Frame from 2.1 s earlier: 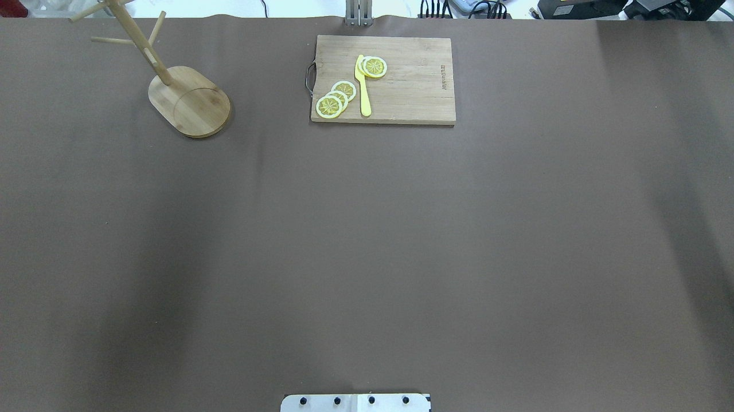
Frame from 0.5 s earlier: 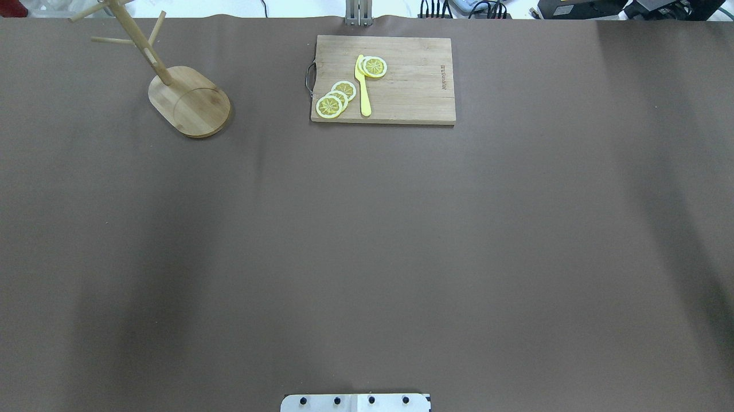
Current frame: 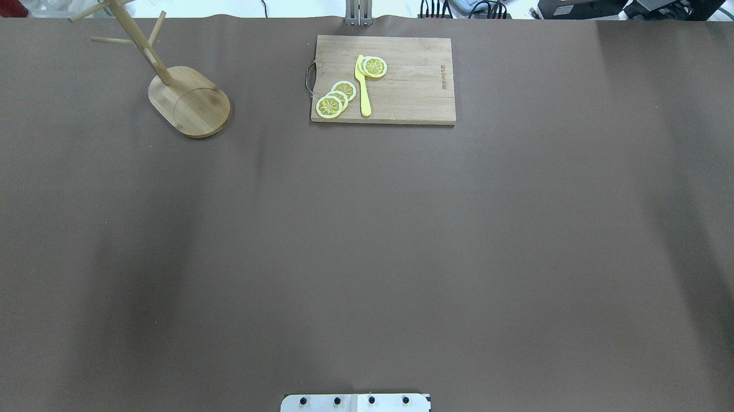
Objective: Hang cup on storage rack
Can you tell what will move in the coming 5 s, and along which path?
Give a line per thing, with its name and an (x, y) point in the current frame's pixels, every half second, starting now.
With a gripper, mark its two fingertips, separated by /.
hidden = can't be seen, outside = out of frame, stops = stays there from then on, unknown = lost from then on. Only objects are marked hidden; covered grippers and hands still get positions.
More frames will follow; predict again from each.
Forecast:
blue mug with yellow interior: hidden hidden hidden hidden hidden hidden hidden hidden hidden (729, 159) (647, 139)
robot's right gripper: outside outside outside outside outside outside outside outside outside outside (674, 120)/(676, 121)

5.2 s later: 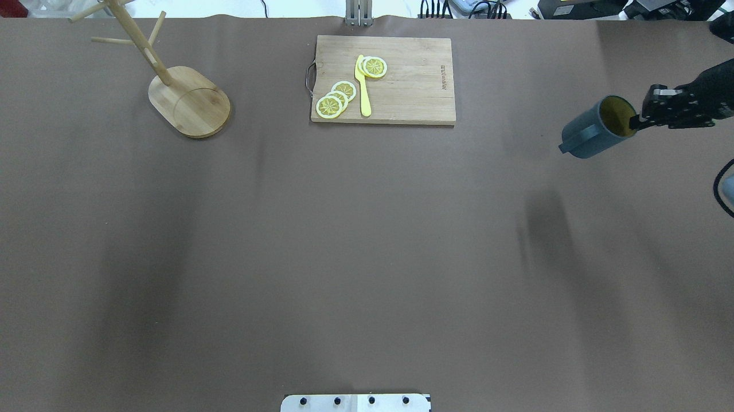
blue mug with yellow interior: (599, 127) (519, 146) (440, 164) (361, 183) (351, 187) (343, 191) (334, 194) stops
robot's left gripper: outside outside outside outside outside outside outside outside outside (59, 108)/(88, 129) (157, 124)/(187, 141)
robot's right gripper: (630, 123)/(632, 124) (526, 136)/(528, 137) (447, 172)/(449, 173) (380, 190)/(381, 191) (347, 196)/(348, 197) (345, 205)/(345, 206) (344, 203)/(349, 210) (352, 162)/(378, 189) (426, 121)/(468, 146) (531, 94)/(580, 104) (639, 92)/(690, 93)

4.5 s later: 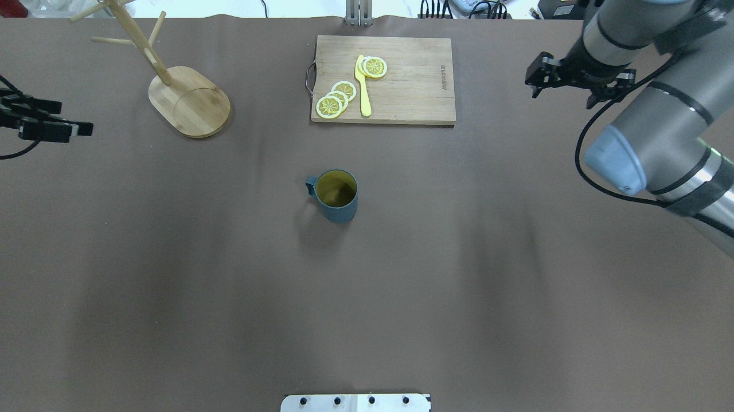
robot's left gripper: (63, 108)/(92, 129) (160, 124)/(190, 142) (214, 137)/(245, 155) (247, 149)/(278, 167) (271, 164)/(299, 181) (284, 193)/(312, 211) (288, 198)/(310, 212) (292, 192)/(313, 205) (296, 185)/(316, 197) (298, 181)/(314, 190) (294, 172)/(310, 181)
robot's right gripper: (535, 93)/(584, 103) (643, 92)/(695, 93) outside outside outside stops

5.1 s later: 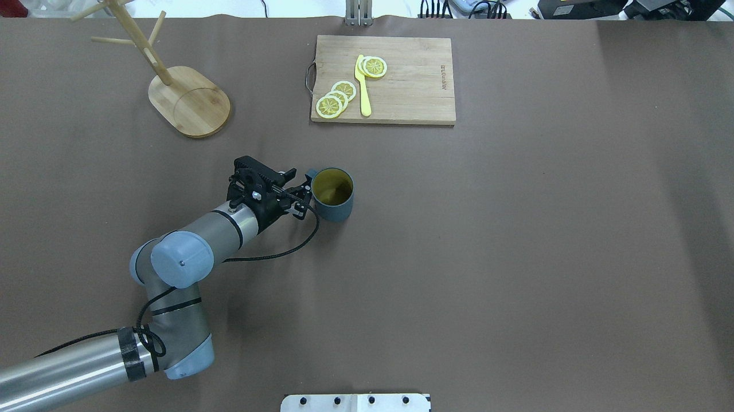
blue mug with yellow interior: (331, 193) (339, 192) (339, 192) (343, 181) (345, 167) (333, 142) (318, 114) (301, 96) (268, 66) (206, 9) (200, 0)
robot's left gripper: (296, 171)/(311, 181) (306, 173)/(322, 183) (315, 177)/(319, 181) (325, 175)/(326, 176) (332, 167)/(333, 167) (325, 154)/(327, 153) (307, 129)/(308, 127) (304, 126)/(304, 124) (268, 86)/(267, 83) (237, 40)/(235, 37) (227, 17)/(226, 15)

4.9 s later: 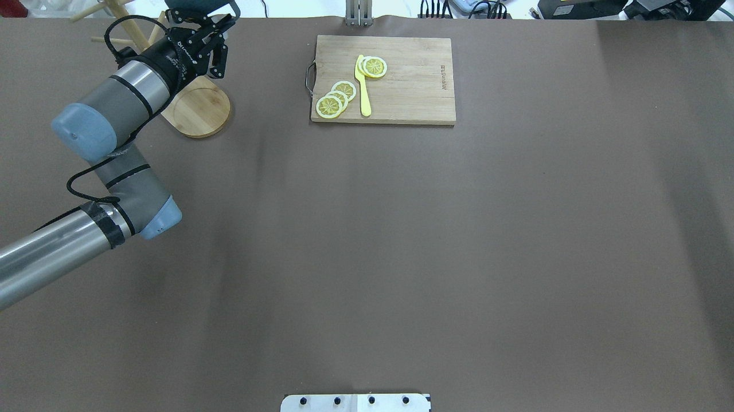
blue mug with yellow interior: (200, 0) hidden hidden hidden hidden hidden (150, 2) stops
robot's left gripper: (230, 19)/(228, 17) (211, 9)/(210, 7) (204, 8)/(202, 6) (194, 9)/(192, 7) (189, 12)/(187, 10) (183, 20)/(181, 18) (181, 24)/(179, 22) (181, 26)/(179, 25) (183, 29)/(181, 27) (193, 47)/(167, 13) (193, 56)/(161, 16)

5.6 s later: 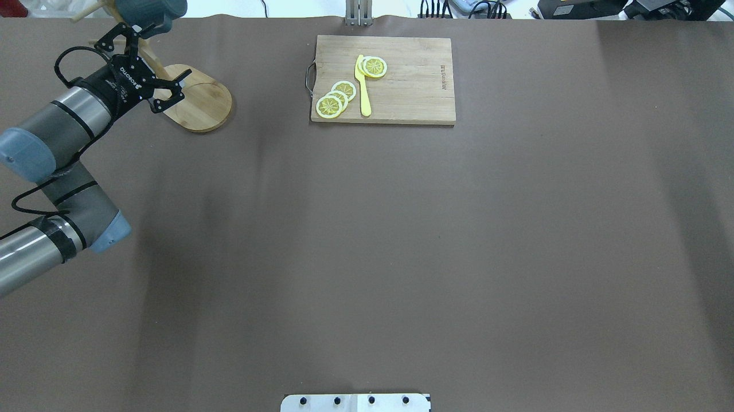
robot's left gripper: (189, 69)/(156, 27) (189, 73)/(156, 30) (177, 98)/(148, 50) (135, 100)/(116, 49) (56, 73)/(55, 38) (0, 72)/(26, 62) outside outside outside outside outside

